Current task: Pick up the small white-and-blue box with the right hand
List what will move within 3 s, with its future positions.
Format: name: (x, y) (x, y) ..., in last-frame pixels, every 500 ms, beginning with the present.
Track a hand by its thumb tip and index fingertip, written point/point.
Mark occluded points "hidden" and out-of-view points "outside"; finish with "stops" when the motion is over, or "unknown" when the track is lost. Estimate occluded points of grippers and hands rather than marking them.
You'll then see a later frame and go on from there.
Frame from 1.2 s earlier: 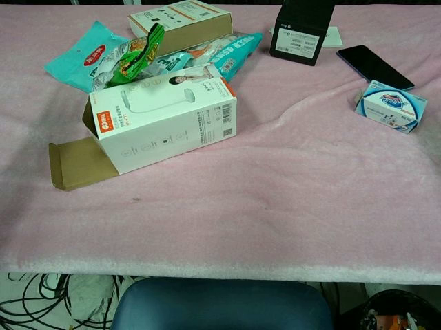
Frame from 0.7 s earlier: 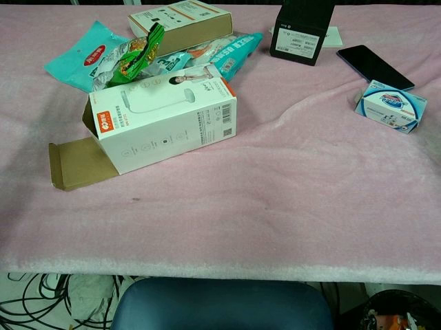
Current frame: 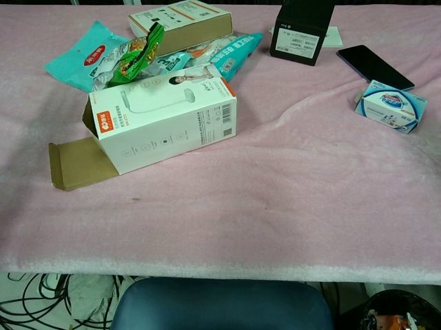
small white-and-blue box: (391, 107) (391, 107) (391, 107) (391, 107) (392, 102) (393, 61) hidden
right robot hand: outside outside (377, 108)/(372, 28) (369, 114)/(361, 52) (373, 113)/(367, 80) (373, 72)/(367, 34) outside

